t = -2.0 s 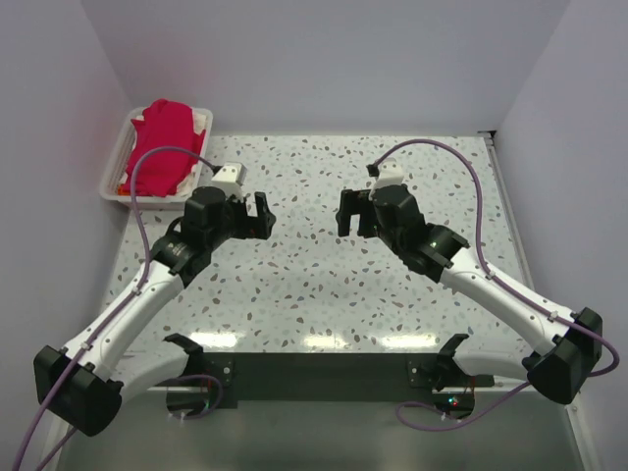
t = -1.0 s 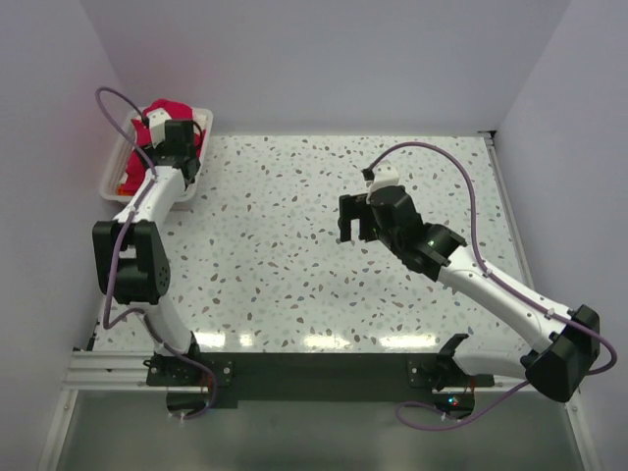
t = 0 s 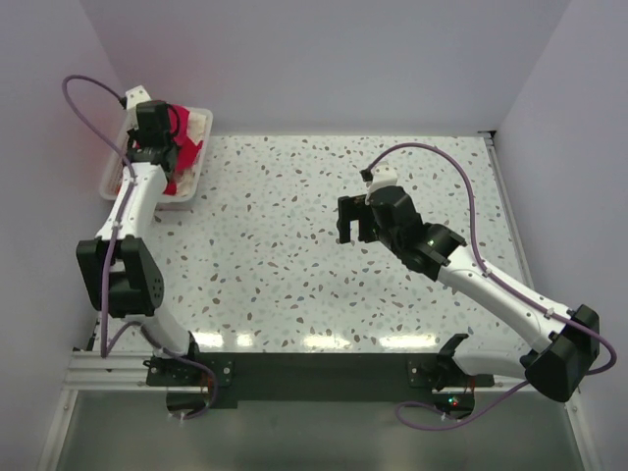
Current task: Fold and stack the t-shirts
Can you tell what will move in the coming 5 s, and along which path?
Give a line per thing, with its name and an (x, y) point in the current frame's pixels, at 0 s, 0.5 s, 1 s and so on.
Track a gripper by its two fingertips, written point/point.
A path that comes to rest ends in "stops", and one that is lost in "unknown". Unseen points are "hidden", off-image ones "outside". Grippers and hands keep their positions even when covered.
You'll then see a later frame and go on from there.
red t-shirt: (164, 148) (196, 180) (226, 204) (252, 226) (269, 240) (277, 242) (282, 243) (298, 234) (318, 237) (327, 237) (328, 236)
robot's left gripper: (160, 146)/(160, 146) (243, 154)/(243, 154) (307, 237)/(307, 237) (315, 215)/(331, 219) (243, 220)/(266, 221) (250, 235)/(271, 237) (252, 236)/(272, 238) (259, 240)/(274, 240) (242, 236)/(261, 234) (203, 245)/(219, 236) (202, 257)/(215, 249)
robot's right gripper: (338, 223)/(373, 216) (339, 223)/(373, 215) (336, 224)/(370, 216) (332, 228)/(364, 220) (310, 264)/(336, 256) (299, 274)/(322, 266) (314, 268)/(314, 268) (384, 223)/(384, 223) (406, 222)/(409, 223) (402, 209)/(402, 210) (398, 209)/(399, 210)

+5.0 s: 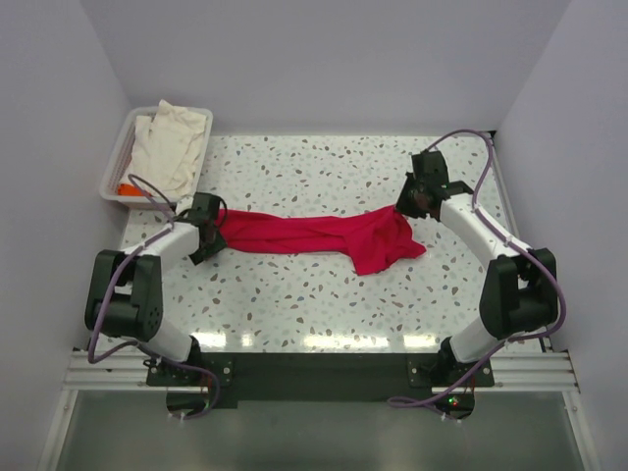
red t-shirt: (328, 236) (328, 236) (324, 236) (323, 236) (323, 236) (323, 235) (316, 235) (320, 237) (316, 239) (304, 147) (320, 116)
robot's left gripper: (202, 258)/(215, 250) (208, 245)/(208, 245) (203, 222)/(203, 222) (206, 226)/(206, 226) (208, 227)/(208, 227) (204, 222)/(204, 222) (181, 204)/(181, 204) (146, 182)/(146, 182) (184, 138)/(184, 138) (212, 61)/(212, 61) (200, 78)/(200, 78)
robot's right gripper: (398, 209)/(398, 210) (392, 209)/(403, 214) (372, 234)/(392, 236) (375, 256)/(391, 258) (377, 260)/(380, 260) (388, 217)/(388, 217) (442, 196)/(442, 196) (508, 180)/(508, 180) (413, 134)/(413, 134) (403, 43)/(403, 43) (433, 84)/(433, 84)

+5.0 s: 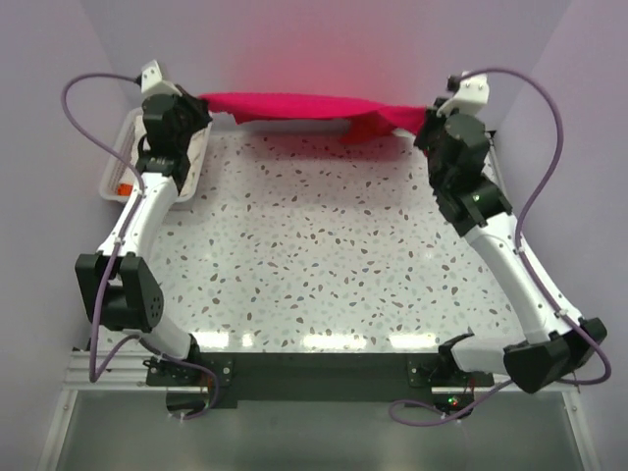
red t-shirt: (322, 113) (324, 200) (322, 204) stops
robot's left gripper: (205, 101)/(205, 101) (214, 226)/(214, 226) (207, 259)/(207, 259) (209, 252)/(210, 251) (209, 244)/(211, 243) (207, 242)/(209, 240) (206, 237)/(207, 235) (200, 237)/(213, 225) (201, 229)/(210, 221) (205, 230)/(209, 226) (206, 227)/(206, 227)
robot's right gripper: (430, 113)/(430, 113) (414, 257)/(414, 257) (408, 278)/(408, 278) (401, 242)/(401, 242) (390, 221)/(390, 221) (390, 208)/(390, 208) (393, 205)/(393, 205) (390, 204)/(390, 204) stops

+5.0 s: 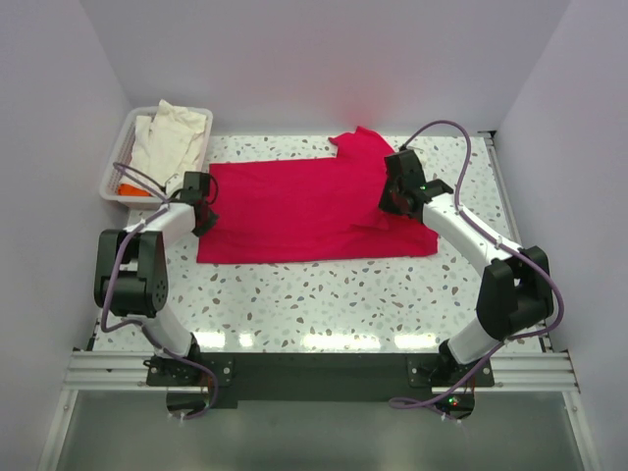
robot's left gripper: (206, 227)/(206, 227) (201, 221)/(201, 221) (199, 221)/(199, 221) (200, 224)/(200, 224) (193, 226)/(211, 210) (195, 276)/(211, 261) (197, 272)/(212, 257) (196, 269)/(211, 254) (199, 262)/(207, 253) (201, 255)/(201, 255) (192, 262)/(192, 262)
robot's right gripper: (386, 205)/(386, 205) (387, 195)/(387, 195) (387, 194)/(387, 194) (390, 197)/(390, 197) (383, 188)/(405, 193) (411, 230)/(425, 235) (417, 237)/(432, 244) (420, 239)/(433, 249) (424, 243)/(425, 243) (431, 241)/(432, 241) (441, 266)/(442, 266)

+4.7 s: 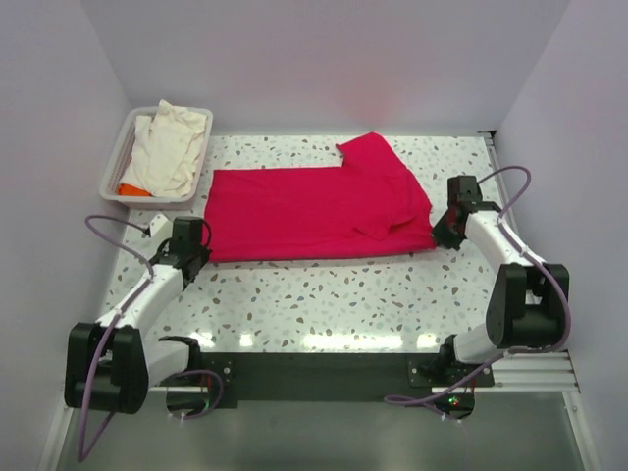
red t-shirt: (323, 207) (323, 222) (324, 233) stops
robot's left gripper: (197, 256)/(197, 256) (188, 272)/(192, 267) (192, 259)/(211, 242) (203, 245)/(225, 235) (206, 241)/(229, 233) (206, 241)/(229, 233) (207, 241)/(229, 233) (206, 241)/(229, 233) (206, 241)/(229, 233) (206, 241)/(229, 233) (208, 236)/(229, 224)
robot's right gripper: (438, 244)/(439, 244) (437, 268)/(448, 277) (415, 252)/(440, 266) (379, 245)/(403, 255) (370, 246)/(394, 258) (359, 216)/(382, 229) (363, 205)/(387, 218) (375, 233)/(383, 236) (377, 236)/(382, 238) (397, 215)/(404, 218) (402, 197)/(415, 204)

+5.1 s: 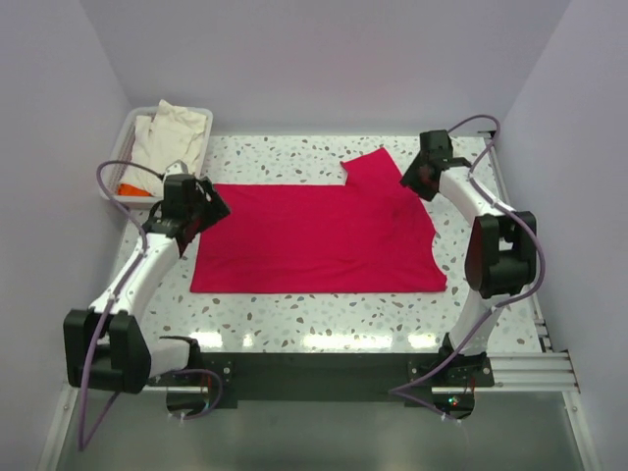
red t-shirt: (324, 233) (324, 233) (324, 233) (324, 233) (324, 233) (324, 233) (324, 233) (324, 232) (323, 232) (322, 237) (321, 246)
robot's left gripper: (206, 220)/(227, 208) (209, 189)/(224, 181) (214, 183)/(226, 178) (218, 185)/(220, 185) (219, 185)/(219, 185) (220, 185)/(220, 185) (222, 185)/(222, 185) (222, 184)/(222, 184) (220, 176)/(220, 176) (213, 183)/(213, 183) (209, 202)/(209, 202)
robot's right gripper: (405, 186)/(418, 194) (396, 170)/(408, 178) (392, 169)/(404, 176) (393, 161)/(405, 168) (392, 160)/(406, 167) (391, 167)/(401, 172) (396, 173)/(397, 173) (402, 171)/(402, 171) (416, 162)/(416, 162) (422, 187)/(422, 187) (427, 208)/(427, 208)

